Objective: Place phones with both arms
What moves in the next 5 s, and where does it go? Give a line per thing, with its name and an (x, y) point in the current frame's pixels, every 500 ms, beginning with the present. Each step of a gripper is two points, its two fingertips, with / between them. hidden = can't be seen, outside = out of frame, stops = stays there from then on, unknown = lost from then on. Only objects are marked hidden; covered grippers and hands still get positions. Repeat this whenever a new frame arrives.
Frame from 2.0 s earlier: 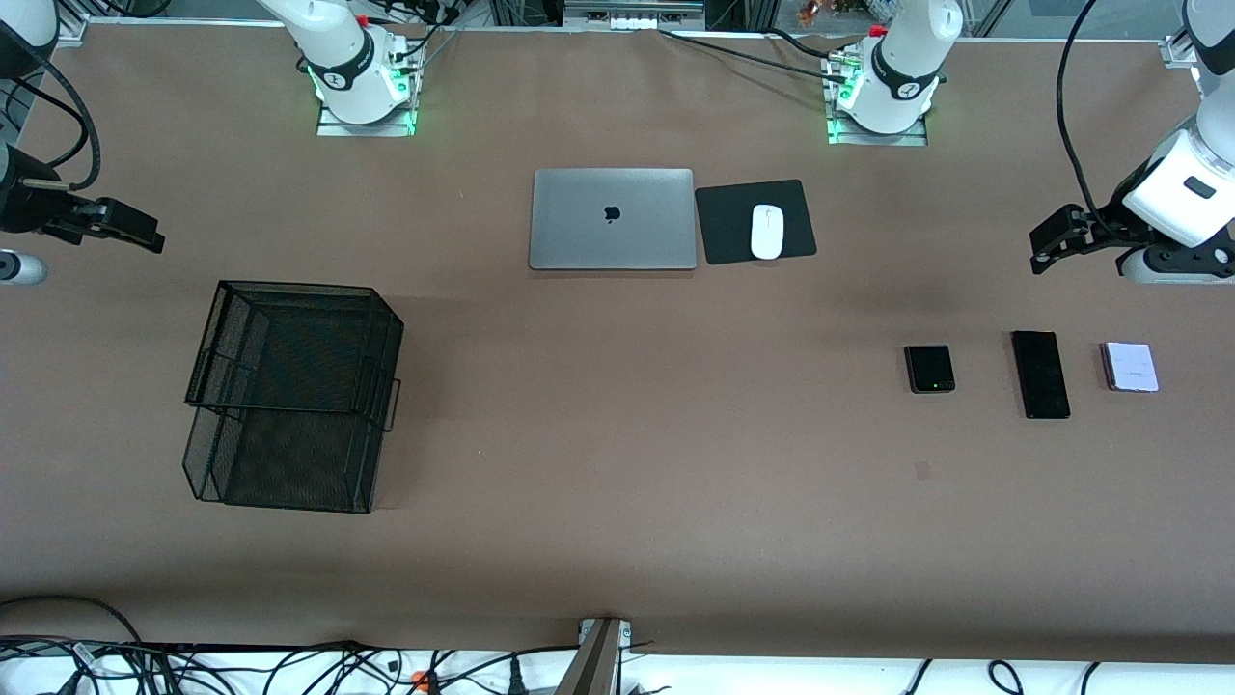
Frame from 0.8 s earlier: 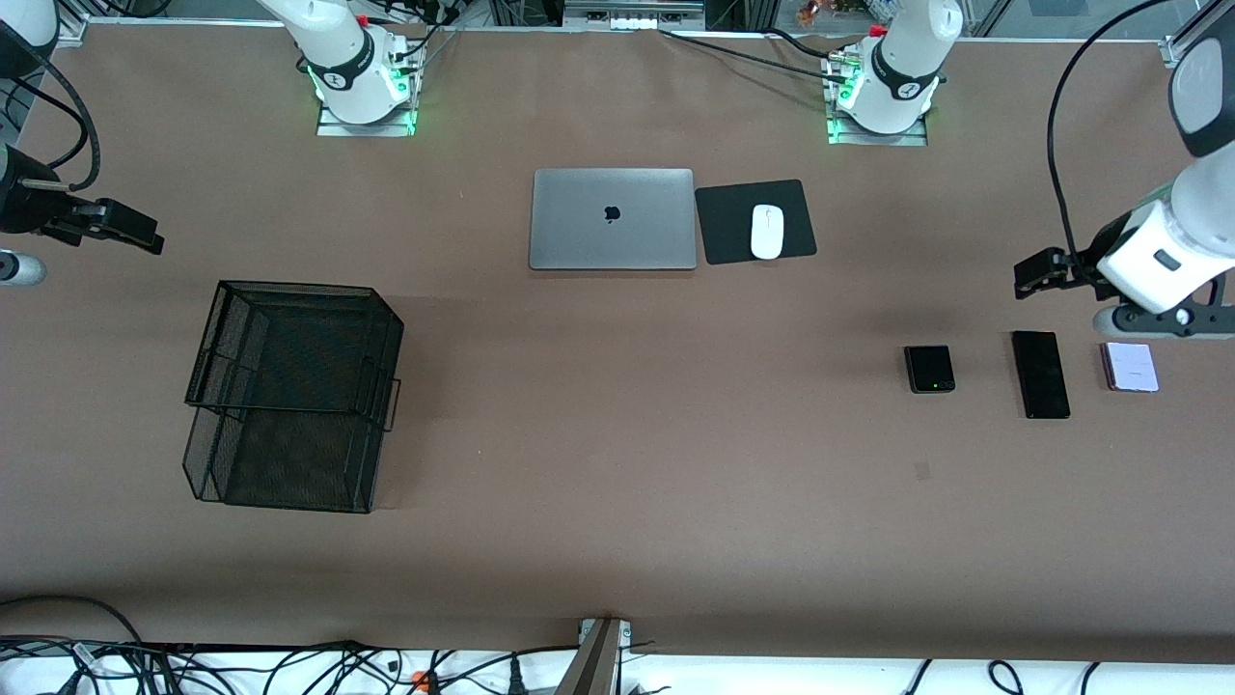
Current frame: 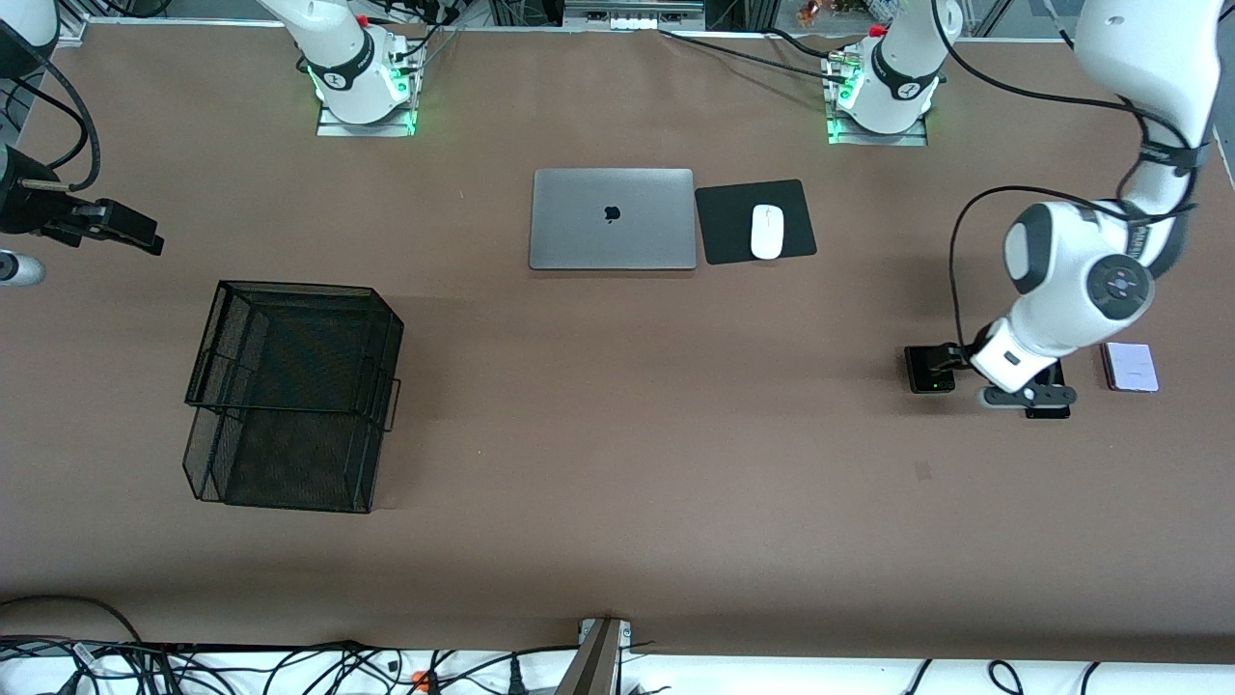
small square black folded phone: (930, 369) (930, 369) (930, 369) (899, 376) (743, 370) (627, 373) stops
robot's left gripper: (933, 370)/(986, 370) (905, 369)/(954, 370) (907, 371)/(947, 371) (877, 371)/(920, 377) (702, 352)/(747, 359) (605, 368)/(646, 370) (698, 386)/(751, 378) (915, 394)/(972, 383) (1037, 402)/(1098, 403) (1031, 384)/(1085, 389) (1018, 379)/(1069, 385)
robot's right gripper: (82, 240)/(157, 248) (82, 240)/(157, 249) (82, 240)/(157, 249) (82, 240)/(157, 249) (82, 240)/(157, 249) (83, 241)/(157, 249) (118, 254)/(193, 257) (349, 307)/(417, 306) (568, 330)/(626, 332) (605, 358)/(656, 356) (606, 368)/(654, 363)

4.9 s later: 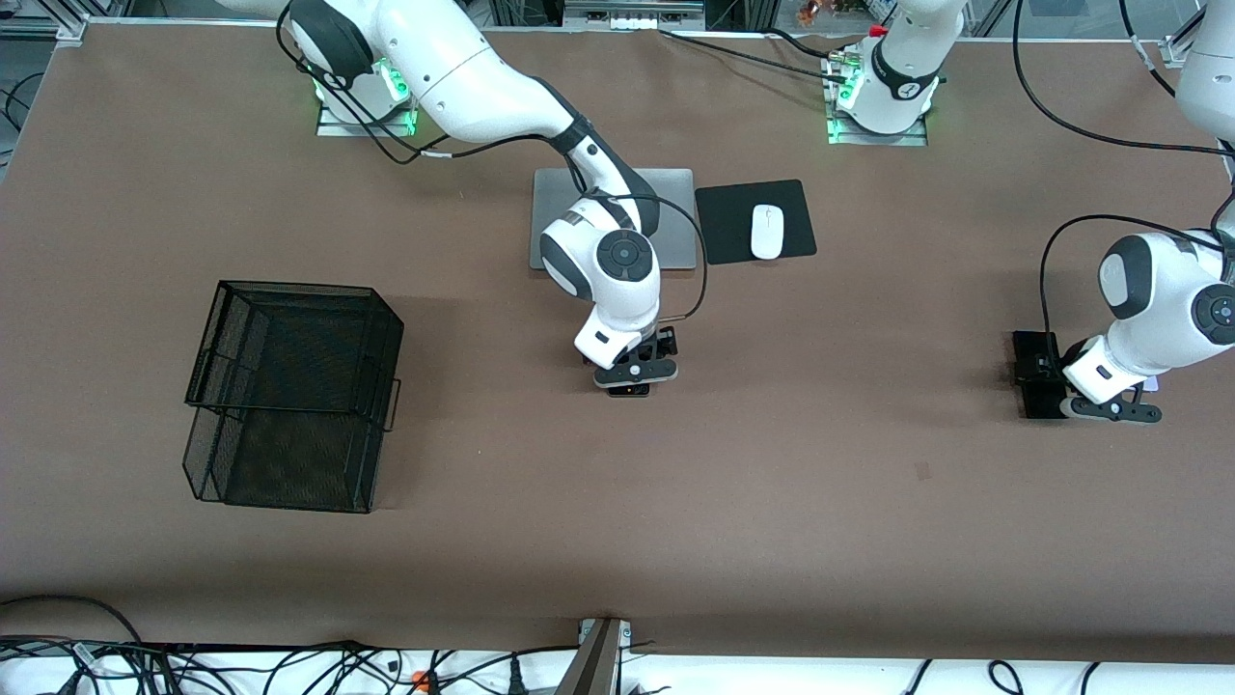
small square black folded phone: (627, 373) (627, 373) (627, 373) (627, 373) (627, 373) (520, 360) (403, 346) (309, 340) (246, 340) (247, 347) hidden
long black smartphone: (1040, 375) (1037, 373) (1034, 371) (1031, 369) (999, 372) (890, 363) (774, 352) (692, 346) (643, 342) stops
robot's left gripper: (1019, 381)/(1071, 387) (1012, 376)/(1059, 380) (1009, 382)/(1049, 386) (1007, 371)/(1054, 379) (968, 373)/(1018, 381) (969, 374)/(1018, 381) (772, 349)/(815, 364) (641, 353)/(681, 359) (622, 344)/(670, 352) (790, 391)/(847, 383) (1016, 381)/(1074, 373)
robot's right gripper: (606, 368)/(655, 363) (619, 371)/(646, 369) (603, 376)/(654, 374) (594, 386)/(645, 385) (603, 387)/(646, 387) (564, 378)/(608, 382) (399, 359)/(452, 359) (220, 346)/(272, 341) (221, 352)/(268, 347) (212, 358)/(272, 352) (364, 335)/(426, 343)

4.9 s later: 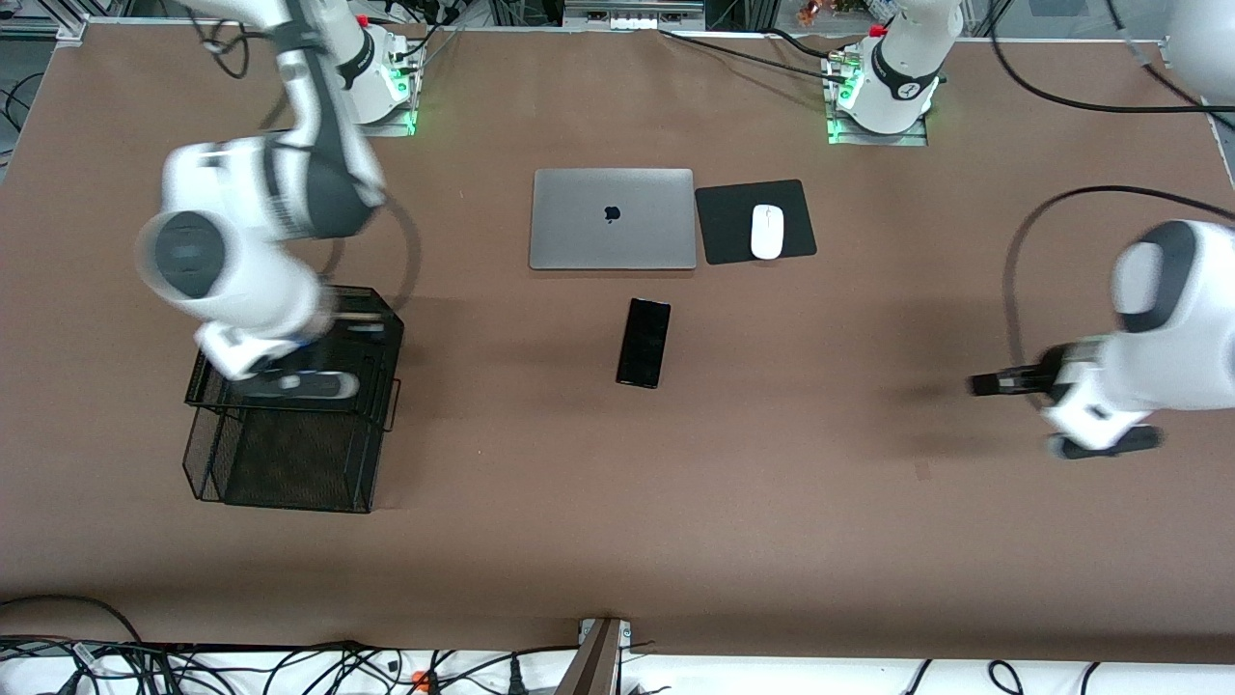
long black smartphone: (643, 342) (643, 342) (643, 342) (643, 342) (635, 348) (579, 353) (489, 352) (393, 344) (315, 345) stops
lavender folded phone: hidden (1129, 367) (1129, 367) (1129, 367) (1129, 367) (1129, 367) (1089, 369) (1002, 374) (869, 377) (722, 375) (631, 375)
robot's left gripper: (967, 385)/(1025, 377) (1114, 371)/(1178, 368) (1118, 360)/(1174, 361) (1103, 359)/(1156, 362) (1102, 362)/(1154, 365) (1101, 364)/(1153, 367) (1100, 372)/(1146, 376) (1081, 385)/(1136, 394) (845, 372)/(890, 375) (652, 373)/(694, 372) (601, 369)/(649, 367)
robot's right gripper: (316, 343)/(378, 346) (530, 318)/(584, 335) (606, 326)/(653, 342) (621, 334)/(667, 347) (620, 340)/(659, 350) (583, 336)/(629, 346) (408, 337)/(461, 341) (294, 320)/(344, 318) (289, 332)/(341, 332) (265, 346)/(325, 346) (235, 344)/(301, 343)

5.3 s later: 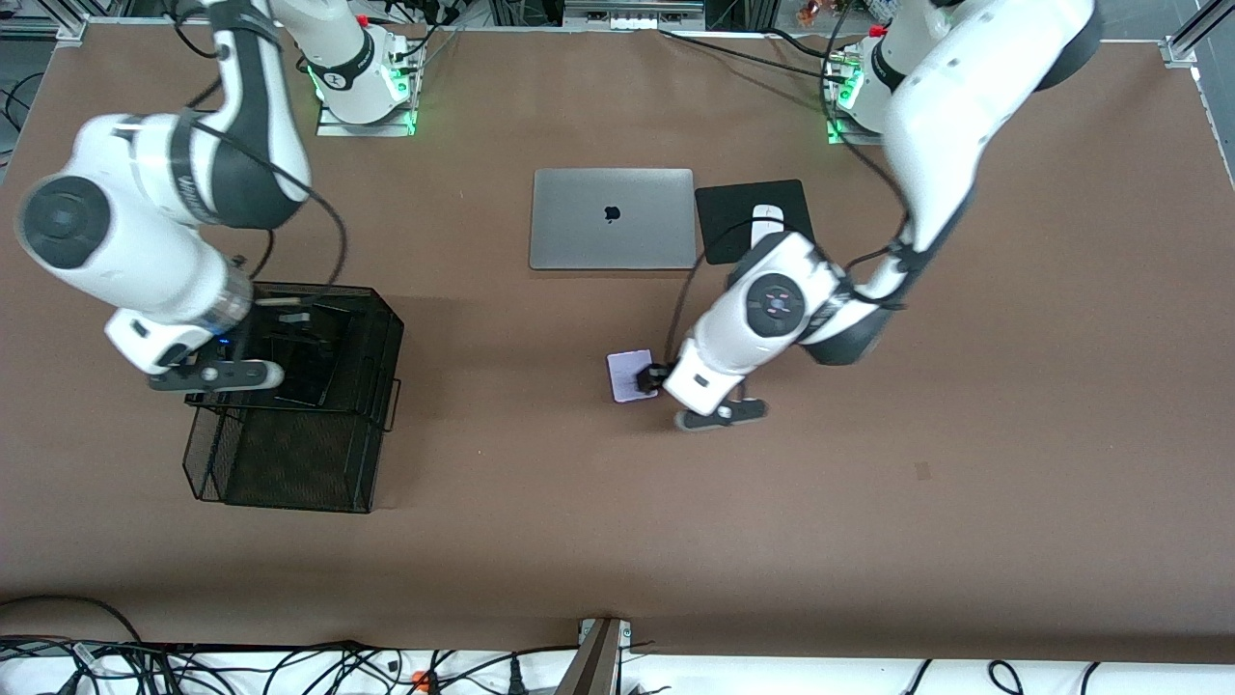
lavender folded phone: (631, 375) (631, 375) (631, 375) (631, 375) (625, 373) (617, 371) (496, 385) (320, 432) (258, 464) (267, 467) (274, 465)
robot's left gripper: (644, 387)/(694, 380) (784, 373)/(846, 371) (925, 344)/(999, 353) (1043, 286)/(1128, 292) (1036, 269)/(1119, 276) (1027, 266)/(1110, 274) (1026, 264)/(1109, 272) (1028, 258)/(1112, 266) (1017, 252)/(1100, 263) stops
robot's right gripper: (256, 346)/(322, 343) (433, 354)/(494, 354) (586, 353)/(641, 353) (604, 363)/(654, 363) (608, 374)/(653, 373) (601, 371)/(645, 371) (485, 357)/(539, 361) (267, 430)/(324, 429) (219, 466)/(272, 454) (247, 465)/(294, 452) (228, 450)/(283, 439)

